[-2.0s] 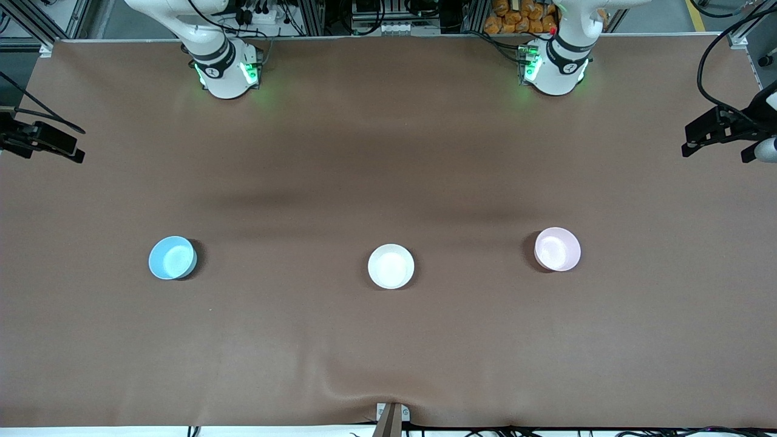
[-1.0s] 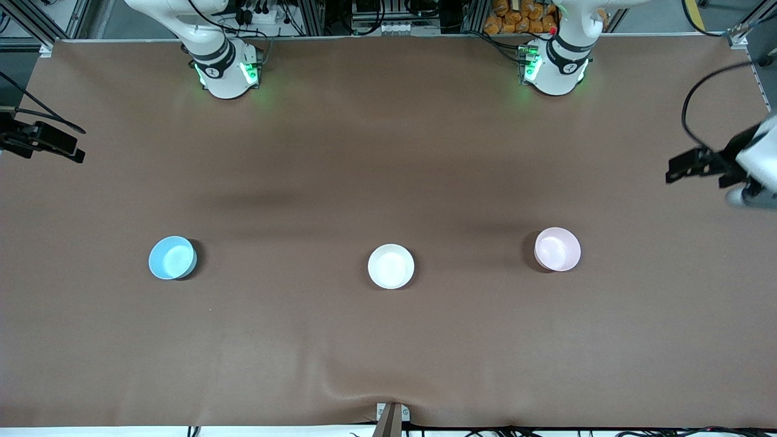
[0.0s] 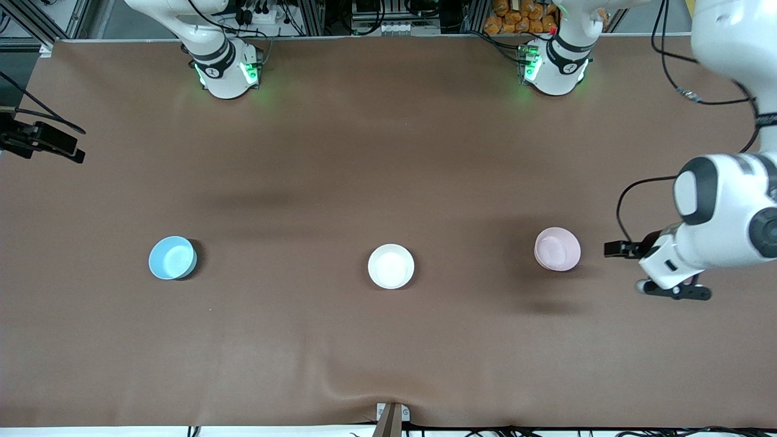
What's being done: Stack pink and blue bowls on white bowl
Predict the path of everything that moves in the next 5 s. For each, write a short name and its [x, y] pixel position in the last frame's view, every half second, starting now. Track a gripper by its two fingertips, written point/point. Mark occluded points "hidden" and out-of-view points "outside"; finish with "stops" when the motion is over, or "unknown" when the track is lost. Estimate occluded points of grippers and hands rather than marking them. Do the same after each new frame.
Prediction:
pink bowl: [557, 249] [557, 249] [557, 249] [557, 249] [557, 249] [556, 251] [541, 254] [518, 259] [479, 261] [431, 262] [399, 258]
robot's left gripper: [606, 254]/[643, 257] [574, 268]/[606, 270] [562, 257]/[593, 260] [570, 254]/[587, 256] [571, 253]/[584, 255] [573, 254]/[579, 255] [573, 258]/[574, 258] [546, 262]/[547, 262] [485, 255]/[485, 255] [442, 259]/[443, 259] [419, 255]/[419, 255]

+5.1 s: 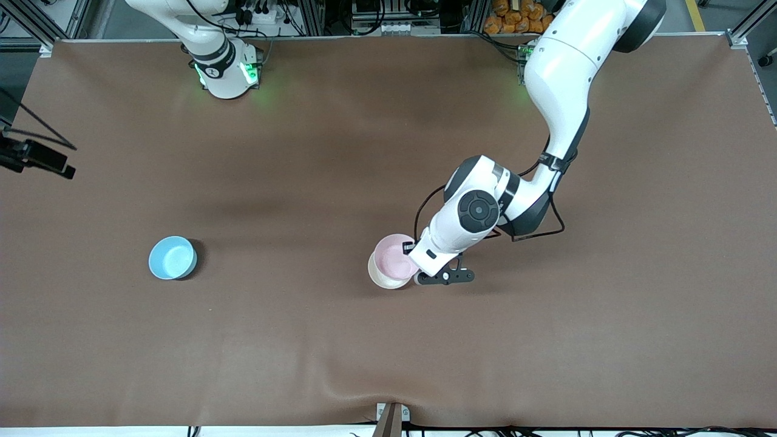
blue bowl: [172, 257] [172, 257] [172, 257] [172, 257] [172, 257] [172, 257] [172, 257] [172, 257] [175, 257] [183, 259] [209, 266]
robot's left gripper: [418, 255]/[419, 254] [414, 254]/[415, 254] [413, 258]/[414, 258] [412, 263]/[412, 263] [403, 261]/[417, 261] [403, 270]/[436, 268] [464, 281]/[501, 274] [543, 266]/[585, 260] [620, 203]/[669, 201] [634, 145]/[684, 145] [655, 159]/[705, 158]
robot's right gripper: [26, 167]/[71, 174] [36, 187]/[79, 194] [49, 206]/[91, 213] [74, 234]/[116, 239] [93, 250]/[134, 253] [111, 265]/[148, 265] [132, 256]/[164, 257] [141, 254]/[170, 255] [158, 253]/[164, 254] [161, 257]/[162, 257] [189, 264]/[190, 264]

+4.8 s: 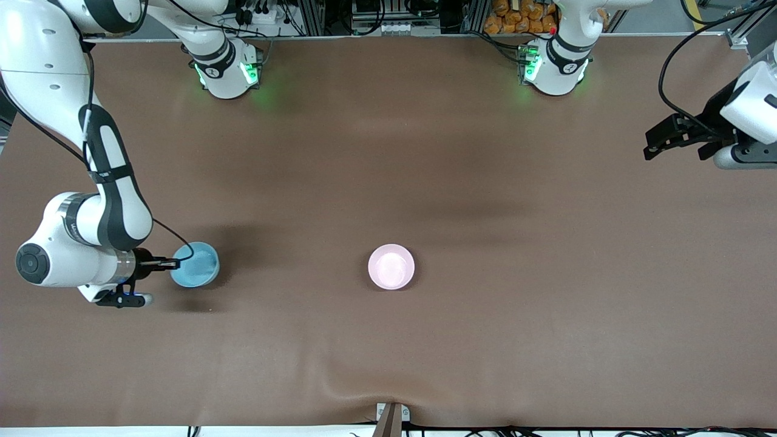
blue bowl: [194, 265] [238, 269] [287, 267] [319, 262] [352, 258] [384, 253] [390, 256] [389, 258] [390, 259] [391, 264] [391, 266]
robot's right gripper: [179, 262]/[180, 262] [220, 268]/[221, 268] [270, 264]/[271, 264] [324, 254]/[325, 254] [353, 254]/[354, 255] [369, 250]/[370, 250] [373, 253]/[374, 253] [373, 253]/[374, 254] [373, 254]/[374, 255] [369, 252]/[384, 256] [332, 271]/[361, 282]

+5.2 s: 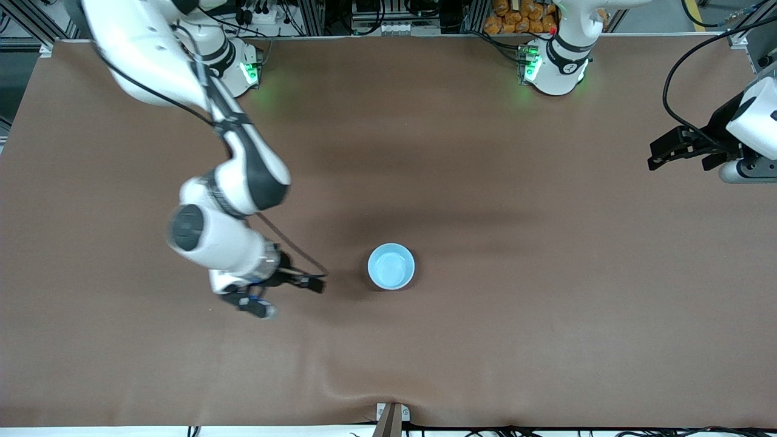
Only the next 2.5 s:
robot's right gripper: [292, 278]/[322, 290] [195, 245]/[230, 250] [114, 189]/[155, 192] [55, 155]/[103, 158] [47, 148]/[96, 151] [50, 156]/[99, 159]

